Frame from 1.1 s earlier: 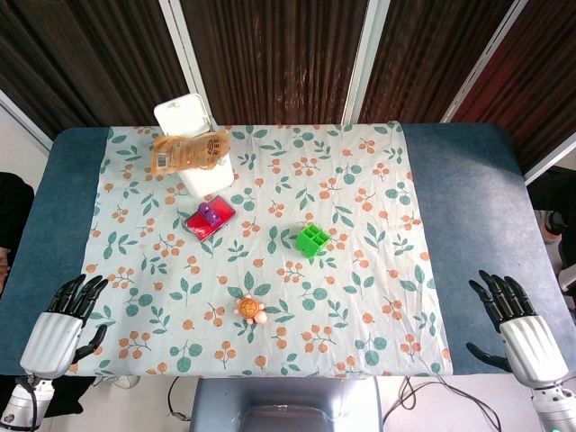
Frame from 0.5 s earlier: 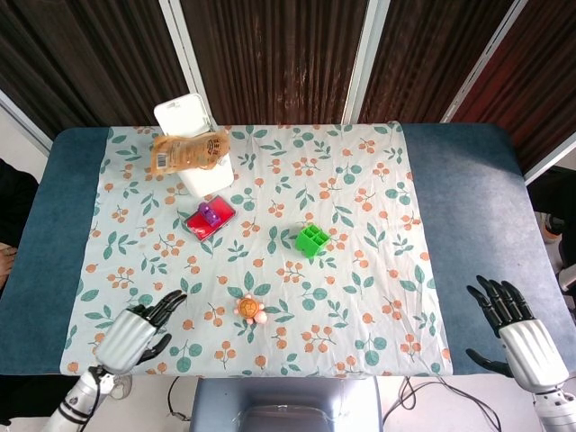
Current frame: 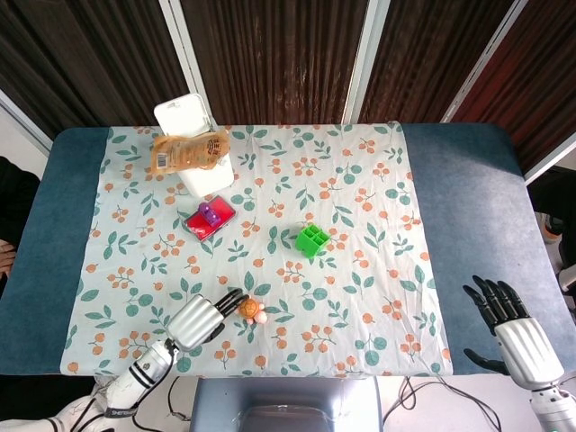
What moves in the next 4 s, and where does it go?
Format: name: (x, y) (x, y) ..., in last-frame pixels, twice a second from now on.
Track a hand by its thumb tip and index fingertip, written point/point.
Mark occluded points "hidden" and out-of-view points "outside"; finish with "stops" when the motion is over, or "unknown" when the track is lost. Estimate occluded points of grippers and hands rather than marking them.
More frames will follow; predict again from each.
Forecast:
left robot hand: (223, 325)/(248, 296) (238, 325)/(258, 302) (245, 325)/(258, 307) (247, 323)/(261, 305) (247, 322)/(262, 303) (250, 320)/(262, 303) (246, 320)/(260, 300) (212, 321)/(231, 287) (126, 327)/(128, 281)
right robot hand: (464, 350)/(464, 286) (469, 348)/(470, 283) (471, 348)/(473, 283) (472, 348)/(474, 283) (472, 349)/(475, 283) (473, 349)/(476, 283) (475, 348)/(478, 282) (473, 350)/(475, 285) (466, 351)/(467, 286)

